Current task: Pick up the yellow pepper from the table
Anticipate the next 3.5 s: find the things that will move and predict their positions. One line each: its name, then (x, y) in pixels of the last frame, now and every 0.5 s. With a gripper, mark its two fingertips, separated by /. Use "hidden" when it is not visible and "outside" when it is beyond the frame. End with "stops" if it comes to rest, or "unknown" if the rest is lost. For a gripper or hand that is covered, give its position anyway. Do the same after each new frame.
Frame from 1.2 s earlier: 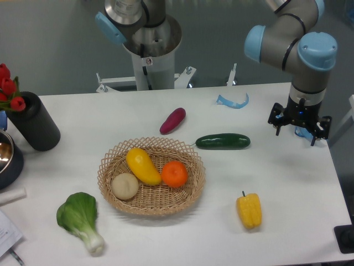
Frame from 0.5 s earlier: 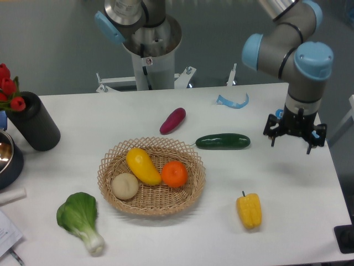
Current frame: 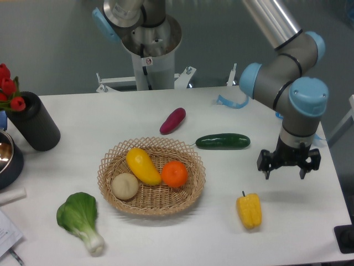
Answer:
yellow pepper: (249, 211) (249, 211) (249, 211) (249, 211) (254, 208) (258, 206) (278, 189) (296, 168)
gripper: (301, 175)/(269, 175) (287, 191)/(256, 194) (276, 198)/(247, 204) (265, 202)/(236, 209) (257, 203)/(242, 207) (259, 201)/(250, 203) (284, 187)/(274, 189) (300, 165)/(290, 165)

